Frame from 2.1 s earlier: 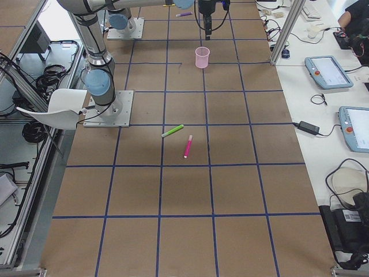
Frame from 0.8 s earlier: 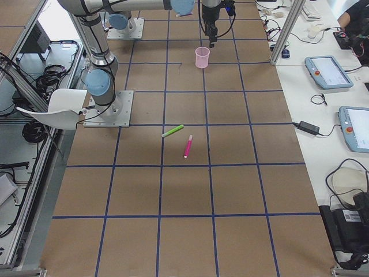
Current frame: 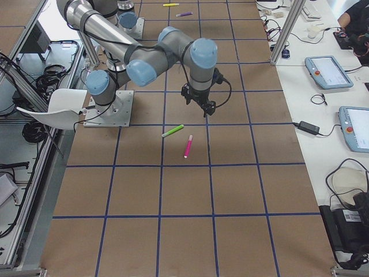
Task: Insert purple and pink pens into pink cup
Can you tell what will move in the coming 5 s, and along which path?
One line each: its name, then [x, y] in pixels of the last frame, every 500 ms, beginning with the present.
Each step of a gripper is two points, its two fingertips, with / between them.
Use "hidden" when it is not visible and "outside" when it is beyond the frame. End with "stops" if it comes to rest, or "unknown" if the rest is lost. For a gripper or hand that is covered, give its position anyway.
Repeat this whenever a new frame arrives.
pink pen: [188, 147] [188, 147] [188, 147] [188, 147] [188, 147] [188, 146] [190, 142] [193, 138] [197, 122] [207, 73] [208, 58]
robot's left gripper: outside outside/[197, 2] [189, 1]/[193, 8] [188, 5]/[191, 11] [188, 9]/[191, 12] [188, 10]/[191, 14] [189, 12]/[190, 13] [189, 11]/[190, 12] [190, 9]/[191, 10] [191, 8]/[192, 9] [192, 7]/[193, 8]
robot's right gripper: [189, 104]/[205, 115] [181, 137]/[197, 143] [180, 149]/[197, 153] [178, 150]/[194, 151] [179, 148]/[195, 149] [181, 148]/[194, 150] [186, 149]/[191, 150] [189, 145]/[193, 146] [198, 119]/[203, 119] [205, 74]/[210, 75] [206, 52]/[210, 52]

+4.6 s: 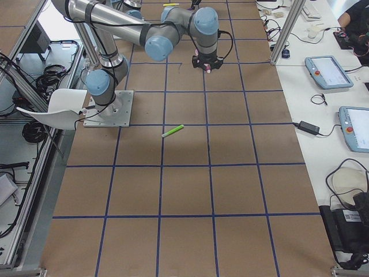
pink pen: [208, 68] [208, 57] [207, 47] [206, 44] [203, 49] [201, 54] [201, 57] stops
robot's left gripper: [191, 8]/[192, 9] [193, 7]/[194, 8] [193, 7]/[194, 8] [194, 7]/[194, 7] [194, 7]/[194, 8] [196, 3]/[197, 3] outside outside [215, 4]/[216, 5] [211, 21]/[211, 21] [208, 28]/[208, 29]
robot's right gripper: [206, 70]/[210, 71] [206, 51]/[210, 51] [205, 43]/[209, 43] [205, 44]/[208, 44] [201, 49]/[205, 48] [199, 50]/[204, 49] [199, 44]/[214, 42] [207, 40]/[223, 40] [204, 38]/[214, 46] [205, 33]/[207, 45] [204, 32]/[205, 43]

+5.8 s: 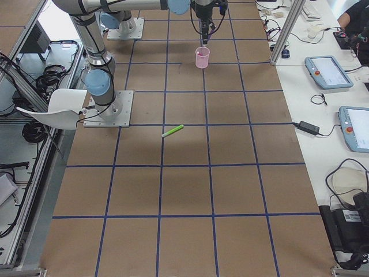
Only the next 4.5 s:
purple pen: [205, 38] [205, 42] [205, 45] [204, 53] stops
robot's left gripper: [214, 28]/[214, 29] [214, 31]/[214, 32] [210, 36]/[210, 37] [210, 38]/[209, 40] [213, 26]/[213, 31] outside/[213, 5] outside outside outside outside

